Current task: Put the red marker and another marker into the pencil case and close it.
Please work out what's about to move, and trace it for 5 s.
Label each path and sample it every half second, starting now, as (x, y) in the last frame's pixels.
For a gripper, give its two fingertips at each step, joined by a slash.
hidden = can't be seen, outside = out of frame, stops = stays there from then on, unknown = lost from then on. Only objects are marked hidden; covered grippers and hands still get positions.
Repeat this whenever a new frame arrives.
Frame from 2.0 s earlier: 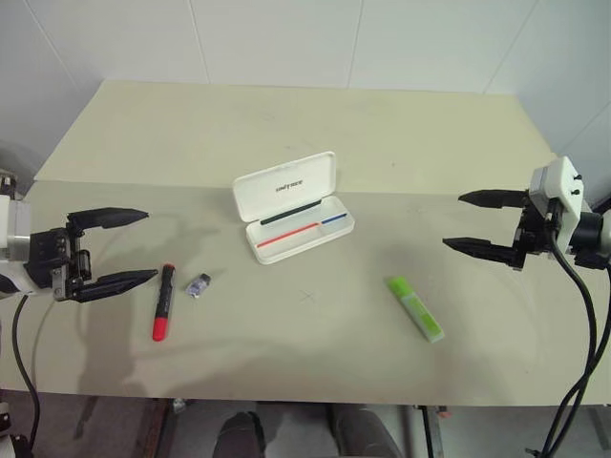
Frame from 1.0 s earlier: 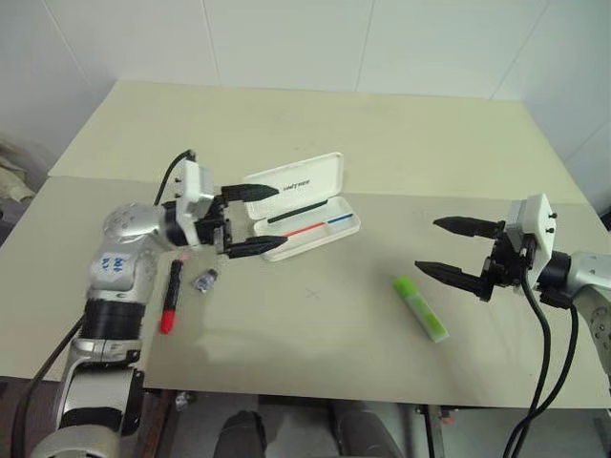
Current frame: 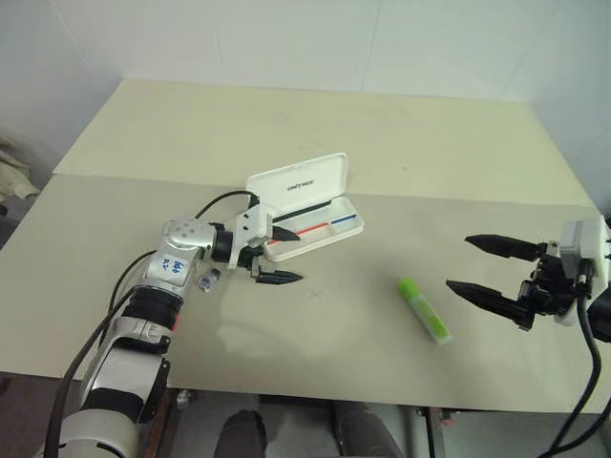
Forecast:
white pencil case: (305, 207) (305, 206) (312, 208) (321, 210) (330, 228) (335, 252) (326, 271) stops
left gripper: (301, 239)/(304, 278) (304, 238)/(306, 274) (304, 242)/(308, 266) (305, 247)/(308, 256) (311, 270)/(313, 277) (313, 296)/(315, 303) (303, 314)/(303, 321) (307, 297)/(305, 330) (317, 295)/(310, 346) (307, 287)/(305, 350) (200, 177)/(243, 209)
right gripper: (465, 239)/(446, 282) (471, 241)/(451, 284) (475, 236)/(454, 279) (478, 229)/(457, 273) (483, 228)/(463, 272) (486, 232)/(469, 276) (488, 246)/(474, 293) (491, 235)/(474, 281) (486, 235)/(470, 281) (482, 228)/(468, 275) (461, 231)/(460, 283)

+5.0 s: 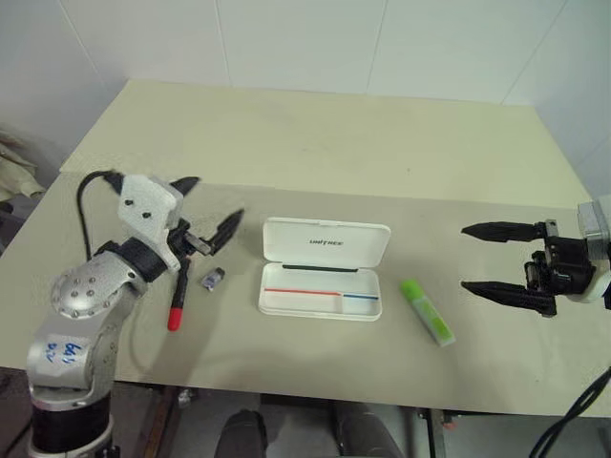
red and black marker: (180, 294) (180, 294) (178, 295) (180, 293) (180, 289) (133, 177) (290, 196) (317, 239) (327, 262) (326, 283) (326, 283)
left gripper: (200, 177)/(243, 209) (145, 250)/(197, 256) (142, 303)/(193, 302) (153, 294)/(195, 292) (174, 288)/(186, 289) (125, 178)/(139, 183) (284, 190)/(288, 203) (313, 232)/(315, 246) (325, 254)/(326, 268) (328, 258)/(327, 288) (331, 254)/(334, 302)
right gripper: (461, 231)/(460, 283) (438, 224)/(440, 273) (436, 225)/(438, 273) (435, 226)/(435, 273) (438, 226)/(435, 272) (441, 223)/(438, 270) (450, 230)/(443, 277) (460, 237)/(450, 285) (469, 244)/(457, 291) stops

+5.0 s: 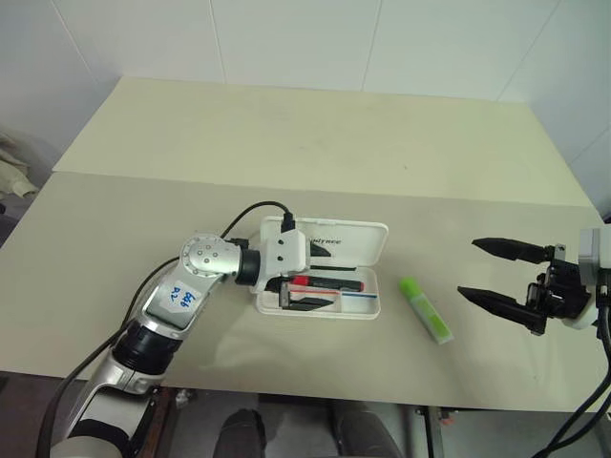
white pencil case: (322, 267) (322, 267) (321, 267) (318, 268) (318, 268) (316, 270) (313, 270) (316, 270) (309, 270) stops
red and black marker: (326, 283) (326, 283) (325, 283) (323, 283) (323, 284) (322, 285) (319, 285) (321, 285) (315, 285) stops
green highlighter: (425, 310) (425, 310) (424, 310) (422, 306) (424, 291) (427, 260) (376, 267) (323, 277) (303, 301) (290, 308) (283, 306)
small wrapped eraser: hidden hidden (210, 280) (208, 280) (208, 280) (203, 283) (200, 284) (203, 283) (197, 285) stops
left gripper: (331, 254)/(334, 302) (304, 244)/(312, 301) (253, 270)/(257, 334) (229, 259)/(234, 325) (219, 252)/(225, 318) (202, 245)/(208, 307) (182, 251)/(187, 314) (154, 260)/(159, 320) (156, 255)/(163, 315) (158, 255)/(167, 314) (158, 255)/(170, 315)
right gripper: (472, 242)/(457, 288) (461, 265)/(439, 301) (442, 286)/(416, 312) (433, 294)/(409, 314) (431, 287)/(415, 297) (435, 254)/(419, 268) (378, 257)/(370, 280) (325, 266)/(319, 289) (301, 289)/(302, 312) (288, 297)/(290, 319) (281, 295)/(283, 316)

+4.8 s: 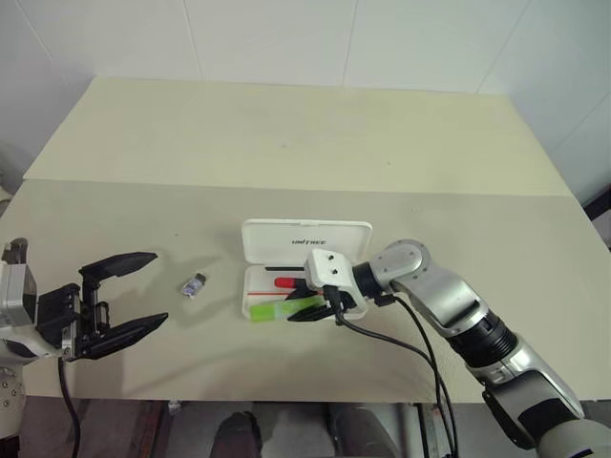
white pencil case: (306, 270) (303, 270) (303, 270) (303, 270) (305, 269) (310, 269) (318, 268) stops
red and black marker: (312, 284) (309, 284) (308, 284) (308, 284) (312, 284) (316, 283) (323, 283) stops
green highlighter: (287, 308) (277, 302) (279, 304) (281, 304) (284, 304) (289, 304) (296, 303) (302, 302) stops
small wrapped eraser: (194, 285) (190, 287) (189, 287) (189, 287) (192, 286) (197, 284) (206, 280) (214, 280) (211, 268) (286, 246) (344, 254)
left gripper: (158, 256)/(169, 315) (160, 255)/(171, 315) (160, 254)/(171, 315) (159, 252)/(171, 312) (172, 249)/(205, 289) (168, 265)/(210, 286) (185, 264)/(220, 281) (211, 270)/(226, 281) (211, 261)/(221, 270) (289, 239)/(294, 253) (349, 247)/(350, 263)
right gripper: (285, 298)/(287, 319) (275, 291)/(276, 312) (272, 287)/(274, 316) (282, 282)/(285, 328) (337, 267)/(342, 316) (393, 251)/(394, 298) (409, 246)/(404, 292) (413, 242)/(406, 288) (422, 236)/(414, 282) (426, 236)/(417, 282) (443, 242)/(434, 291)

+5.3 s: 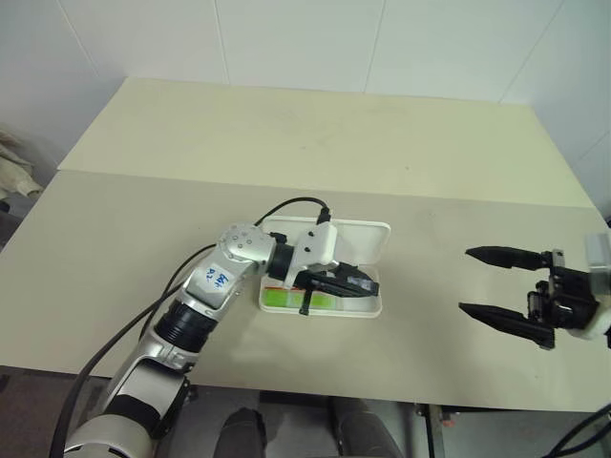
small wrapped eraser: (364, 285) (372, 300) (370, 298) (367, 297) (363, 299) stops
left gripper: (370, 279)/(369, 294) (379, 296)/(378, 308) (377, 294)/(377, 306) (379, 287)/(379, 308) (386, 273)/(387, 316) (386, 246)/(390, 306) (330, 189)/(342, 244) (251, 158)/(266, 182) (238, 179)/(239, 182) (266, 197)/(267, 201) (289, 227)/(289, 231)
right gripper: (465, 251)/(458, 304) (487, 260)/(483, 320) (482, 259)/(476, 315) (479, 256)/(472, 311) (476, 253)/(468, 306) (472, 249)/(462, 300) (471, 242)/(462, 292) (467, 240)/(459, 290) (473, 242)/(466, 291) (486, 240)/(478, 289) (490, 241)/(480, 291)

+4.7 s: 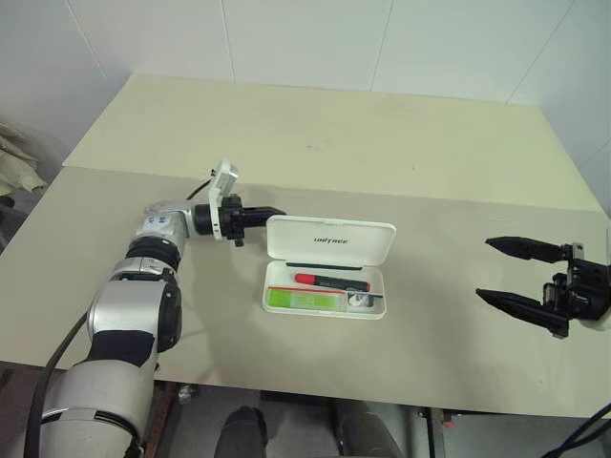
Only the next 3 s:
white pencil case: (327, 267) (329, 280) (328, 288) (327, 288) (327, 287) (324, 287) (319, 287)
left gripper: (285, 213)/(285, 217) (292, 237)/(291, 240) (295, 269)/(294, 272) (295, 288)/(293, 292) (300, 287)/(298, 291) (308, 253)/(308, 264) (279, 238)/(275, 273)
right gripper: (485, 241)/(475, 291) (493, 240)/(483, 292) (502, 235)/(495, 288) (509, 219)/(506, 272) (505, 214)/(503, 266) (493, 206)/(490, 257) (487, 192)/(482, 240)

